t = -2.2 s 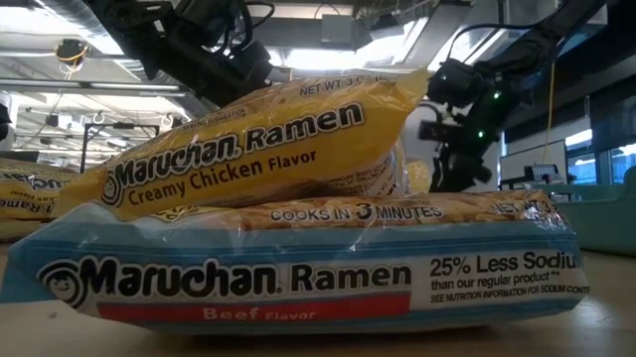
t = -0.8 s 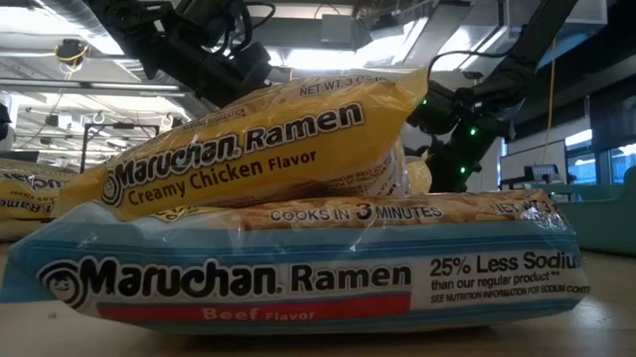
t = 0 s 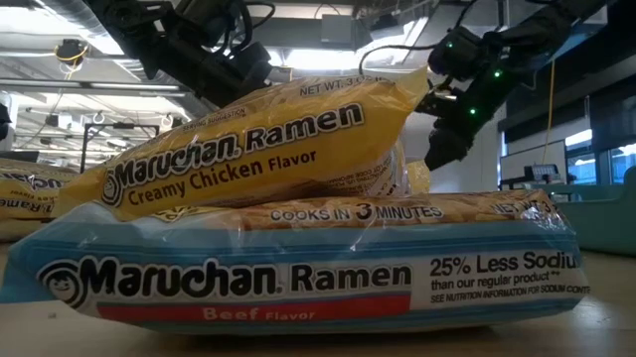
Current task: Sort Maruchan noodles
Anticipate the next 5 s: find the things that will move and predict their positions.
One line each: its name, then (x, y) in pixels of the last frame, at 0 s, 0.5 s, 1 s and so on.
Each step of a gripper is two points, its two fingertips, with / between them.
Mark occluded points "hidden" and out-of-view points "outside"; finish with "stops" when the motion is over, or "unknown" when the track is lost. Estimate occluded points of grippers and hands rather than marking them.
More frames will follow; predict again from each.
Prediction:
black and red Fire noodle packet: hidden hidden hidden hidden hidden hidden (444, 188) (416, 132) (388, 77) (362, 26) (350, 10)
robot's left gripper: (290, 134)/(295, 130) (290, 134)/(295, 130) (289, 135)/(294, 132) (290, 134)/(295, 131) (289, 134)/(295, 131) (289, 134)/(295, 131) (289, 134)/(295, 131) (297, 122)/(305, 114) (317, 101)/(328, 92) (319, 32)/(330, 16) outside
robot's right gripper: (418, 172)/(419, 171) (406, 187)/(423, 193) (390, 212)/(412, 218) (387, 213)/(401, 224) (389, 213)/(393, 218) (397, 199)/(400, 202) (414, 168)/(417, 172) (405, 108)/(405, 114) (379, 68)/(379, 74) (378, 16)/(378, 23) outside/(359, 1)

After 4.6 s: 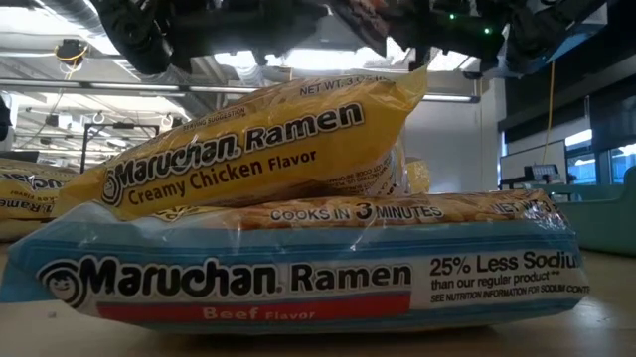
black and red Fire noodle packet: (358, 20) (348, 8) (338, 4) (338, 7) (347, 22) (351, 41) (326, 61) (326, 76) (330, 78) (333, 79) (358, 70)
robot's left gripper: (317, 25)/(328, 8) outside (322, 0)/outside outside (337, 15)/(343, 8) (336, 53)/(341, 49) (300, 75)/(302, 72) (298, 93)/(298, 88) (309, 102)/(309, 97) (314, 100)/(315, 97) (281, 81)/(281, 77)
robot's right gripper: (378, 7)/(378, 15) outside outside outside outside/(357, 16) (411, 30)/(414, 42) (395, 48)/(395, 59) (357, 26)/(354, 40) (330, 83)/(329, 94) (330, 94)/(330, 98) (363, 86)/(362, 90)

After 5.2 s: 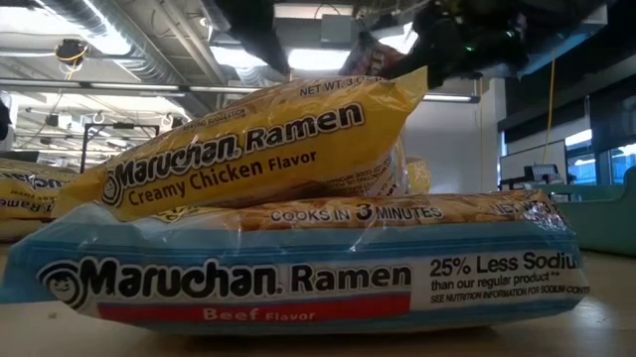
black and red Fire noodle packet: (370, 65) (377, 63) (381, 62) (382, 62) (379, 57) (375, 50) hidden hidden hidden hidden hidden
robot's left gripper: (293, 72)/(293, 67) (319, 63)/(327, 59) (319, 61)/(328, 57) (329, 60)/(341, 43) (353, 65)/(361, 44) (359, 54)/(364, 37) (363, 62)/(365, 54) (306, 84)/(309, 82) (295, 119)/(296, 118) (296, 151)/(296, 151) (307, 167)/(306, 168)
robot's right gripper: (374, 75)/(372, 80) (383, 66)/(378, 73) (383, 73)/(378, 80) (381, 74)/(378, 81) (378, 61)/(374, 67) (378, 39)/(374, 46) (377, 42)/(370, 58) (394, 55)/(394, 70) (395, 67)/(396, 80) stops

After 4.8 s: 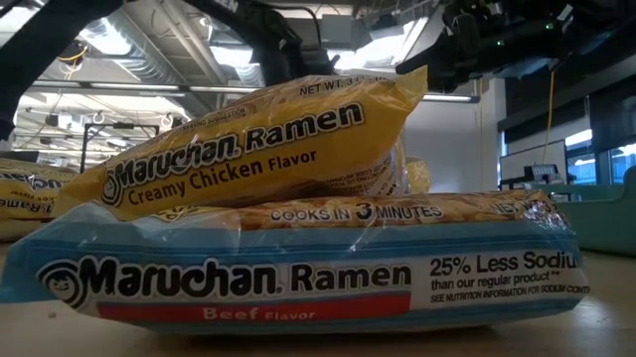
robot's left gripper: (301, 167)/(300, 167) (306, 177)/(305, 177) (306, 187)/(306, 189) (300, 183)/(298, 189) (300, 156)/(300, 162) (281, 90)/(283, 91) (233, 67)/(232, 59) (245, 115)/(240, 110) (258, 107)/(252, 98) (271, 81)/(259, 60) (262, 80)/(248, 55)
robot's right gripper: (395, 69)/(396, 82) (395, 69)/(396, 82) (395, 69)/(396, 82) (395, 70)/(396, 82) (396, 70)/(396, 82) (396, 70)/(396, 83) (398, 76)/(397, 89) (405, 85)/(402, 102) (487, 7)/(458, 66) outside outside

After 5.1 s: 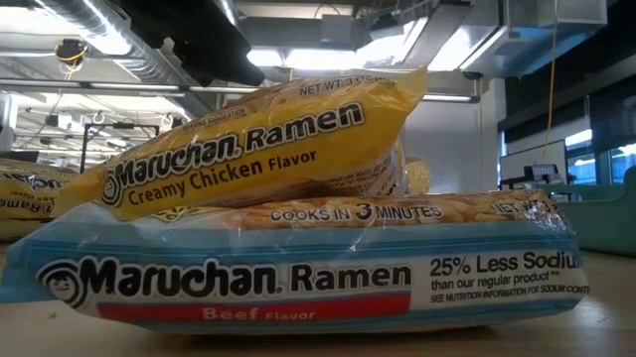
black and red Fire noodle packet: hidden hidden hidden hidden (628, 188) (628, 188) (627, 187) (625, 184) (621, 184) (612, 194) (608, 203)
yellow ramen packet: hidden hidden hidden hidden (631, 241) (631, 241) (629, 241) (626, 242) (621, 244) (613, 248) (613, 249)
robot's left gripper: (262, 81)/(249, 56) (267, 83)/(258, 62) (263, 89)/(254, 69) (264, 90)/(255, 71) (268, 86)/(261, 66) (360, 41)/(359, 15) (559, 29)/(595, 2) outside outside (623, 173)/outside (631, 177)/outside

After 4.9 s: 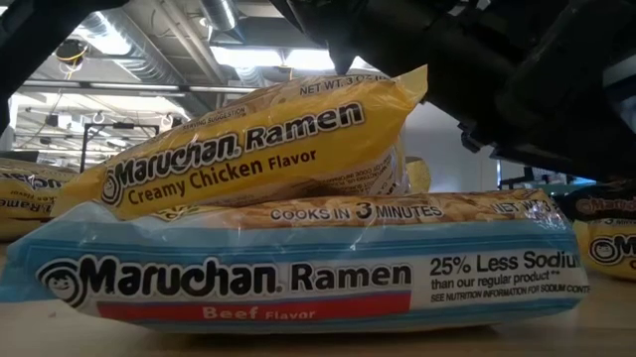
black and red Fire noodle packet: (608, 202) (609, 205) (613, 207) (606, 196) (599, 185) (594, 176) (586, 183) (581, 189) (579, 190) (578, 189) (569, 168)
yellow ramen packet: (612, 249) (614, 251) (618, 252) (618, 251) (618, 250) (619, 251) (619, 255) (620, 258) (621, 260) (621, 261) (613, 260)
robot's left gripper: (623, 176)/outside outside outside (622, 160)/(622, 160) (606, 155)/(606, 155) (601, 150)/(601, 150) (566, 160)/(566, 160) (559, 175)/(559, 175) (556, 172)/(556, 172) (559, 171)/(559, 171) (549, 150)/(549, 150)
robot's right gripper: outside outside outside outside outside outside outside outside/(628, 198) outside outside outside

